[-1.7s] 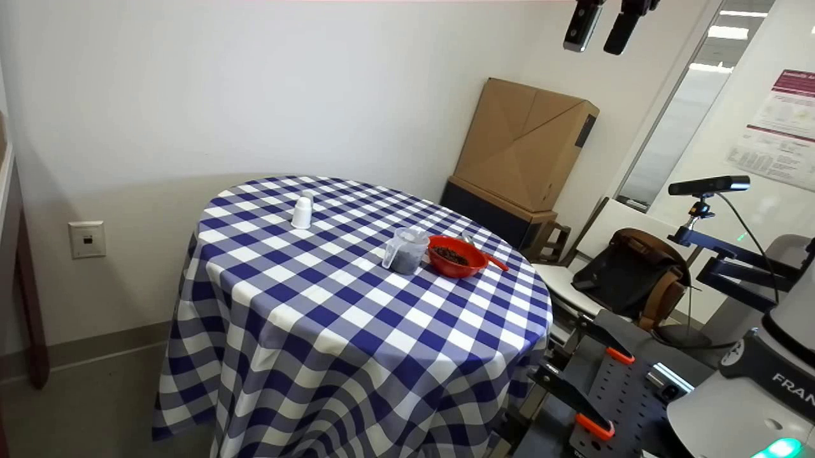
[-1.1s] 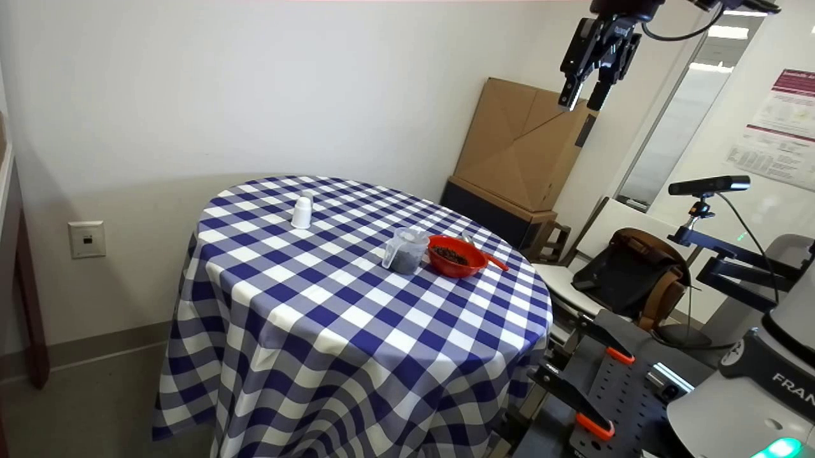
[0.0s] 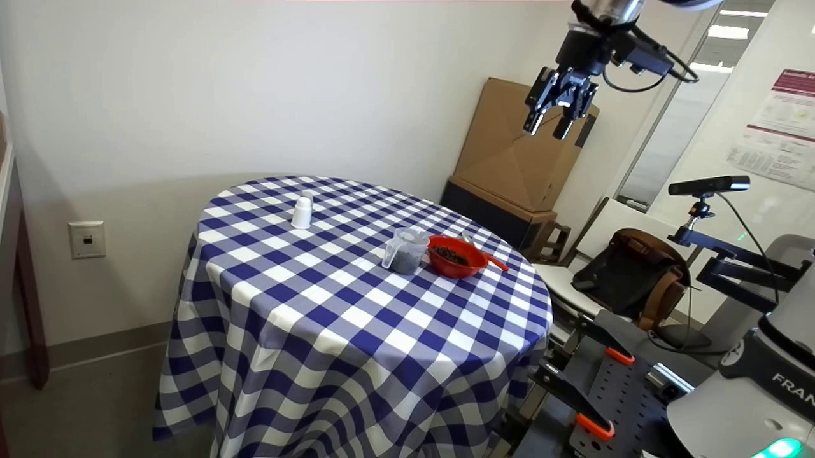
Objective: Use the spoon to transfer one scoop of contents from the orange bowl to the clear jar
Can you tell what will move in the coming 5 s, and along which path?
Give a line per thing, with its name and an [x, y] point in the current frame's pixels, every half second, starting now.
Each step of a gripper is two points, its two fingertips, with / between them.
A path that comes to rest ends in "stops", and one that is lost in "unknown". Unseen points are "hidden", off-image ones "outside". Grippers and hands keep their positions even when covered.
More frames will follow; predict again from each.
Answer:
gripper: [556, 137]/[528, 134] [539, 172]/[510, 172] [530, 196]/[504, 199] [542, 213]/[516, 215] [539, 224]/[515, 224] [515, 237]/[493, 237] [513, 250]/[491, 252] [516, 260]/[494, 262] [511, 267]/[500, 268] [507, 265]/[502, 266] [494, 256]/[490, 257]

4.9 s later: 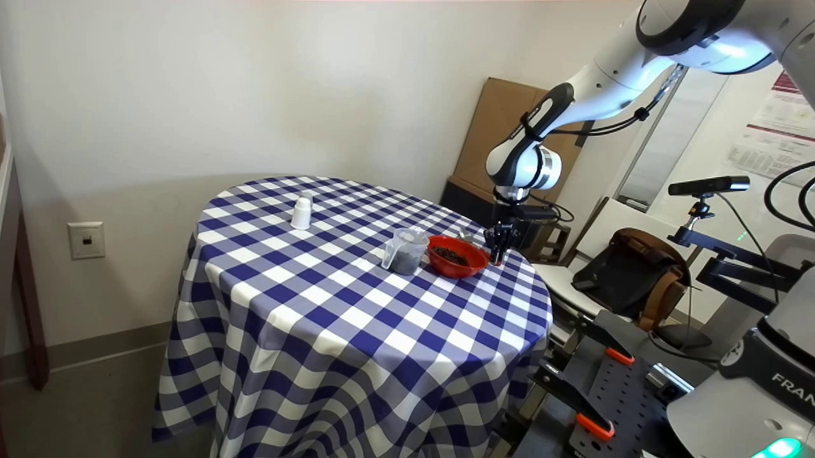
red-handled metal spoon: [480, 249] [464, 219] [466, 202] [485, 192] [482, 199] [476, 208] [472, 215] [474, 214] [474, 219] [466, 226] [462, 224]
gripper: [499, 262]/[495, 262] [483, 233]/[479, 234] [493, 211]/[490, 213] [516, 191]/[516, 194] [520, 200]/[522, 204] [507, 209]/[509, 215] [501, 198]/[504, 205] [500, 197]/[504, 203] [500, 201]/[503, 207] [490, 209]/[494, 215] [484, 203]/[488, 209]

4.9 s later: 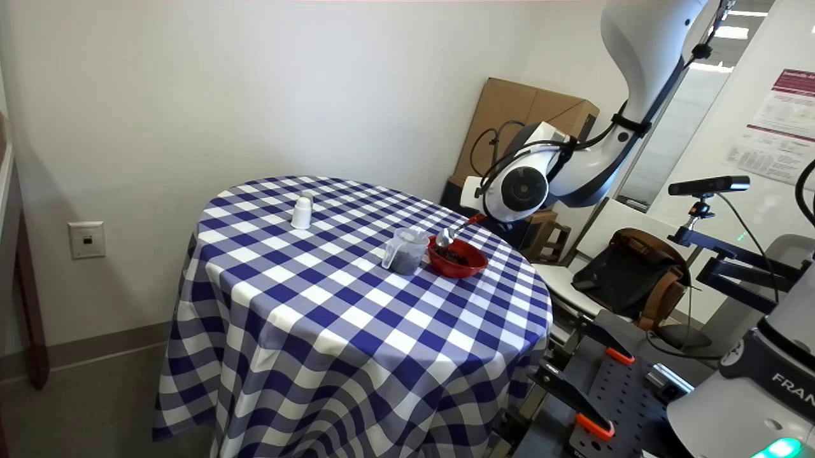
red-handled metal spoon: [463, 225] [460, 223] [458, 224] [465, 232] [471, 240] [477, 247] [483, 251] [487, 254] [486, 255] [487, 257] [494, 263]
gripper: [486, 205]/[490, 211] [484, 199]/[487, 205] [481, 198]/[485, 204] [478, 209]/[482, 215] [487, 215]/[491, 220] [499, 225]/[503, 230] [508, 232]/[512, 238] [513, 237]/[516, 244] [510, 242]/[513, 249] [516, 245]/[518, 252] [523, 253]/[524, 260]

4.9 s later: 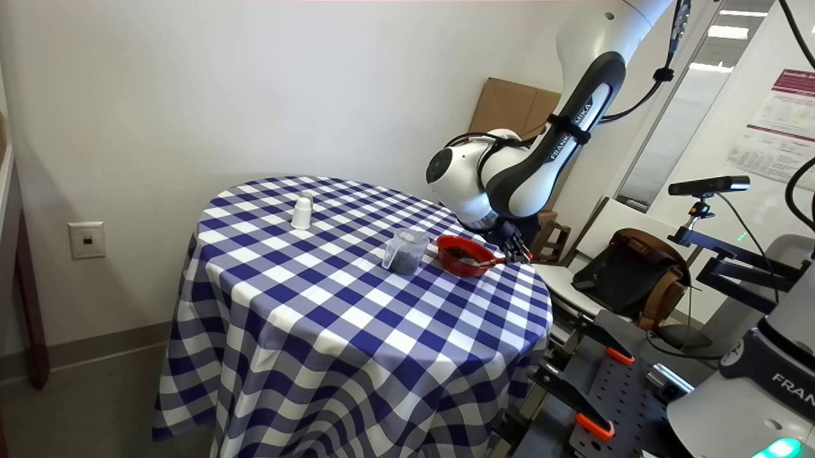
red-handled metal spoon: [493, 262] [498, 269] [493, 276] [486, 277] [480, 278] [469, 276] [459, 274] [461, 272] [465, 270] [470, 269] [467, 259]
orange bowl: [465, 257] [474, 260] [472, 268] [468, 270] [464, 271] [456, 269] [448, 267] stops
gripper: [523, 252]/[524, 259] [528, 261]/[528, 267] [526, 271]/[524, 277] [517, 276]/[514, 281] [512, 280]/[507, 283] [501, 281]/[496, 283] [490, 276]/[484, 278] [489, 274]/[484, 274] [496, 277]/[490, 277] [504, 272]/[499, 273] [507, 264]/[502, 264]

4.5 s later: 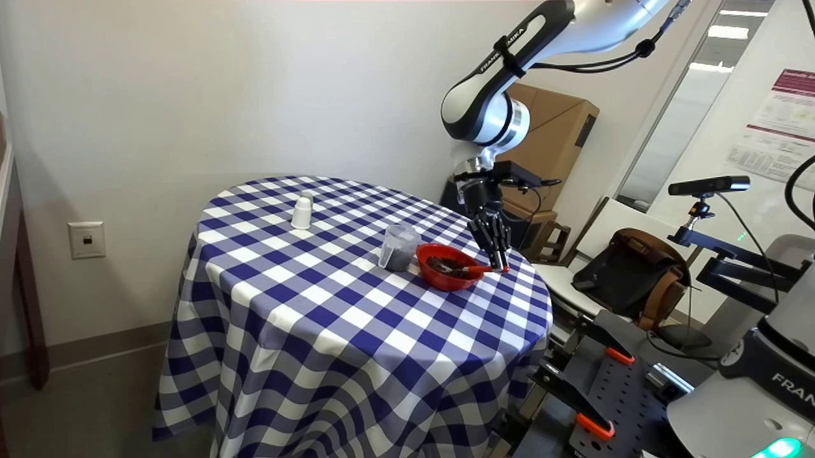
red-handled metal spoon: [470, 268] [466, 258] [463, 248] [451, 245] [440, 243] [432, 241] [427, 240] [427, 236] [427, 234] [425, 231] [432, 226]
gripper: [505, 272]/[500, 272] [507, 264]/[502, 263] [501, 254]/[496, 253] [489, 252]/[485, 251] [474, 247]/[470, 247] [464, 246]/[460, 246] [460, 247]/[455, 246] [458, 243]/[453, 243] [460, 239]/[456, 241] [457, 235]/[454, 239] [464, 229]/[462, 234]

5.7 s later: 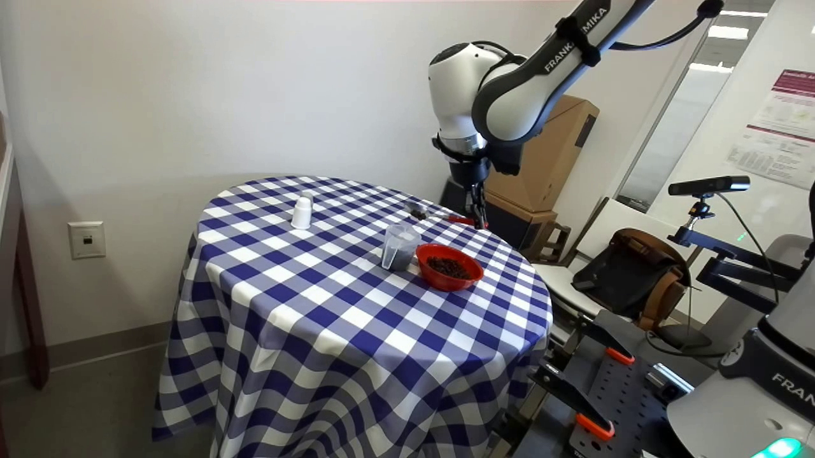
red-handled metal spoon: [447, 219] [447, 215] [447, 212] [459, 209] [489, 193] [491, 220] [493, 248] [490, 265] stops
gripper: [480, 221]/[478, 226] [481, 217]/[480, 223] [480, 213]/[479, 220] [493, 217]/[491, 223] [516, 199]/[512, 203] [514, 233]/[509, 235] [519, 257]/[514, 259] [516, 276]/[513, 279] [515, 267]/[502, 273] [492, 207]/[469, 208] [482, 159]/[456, 156]

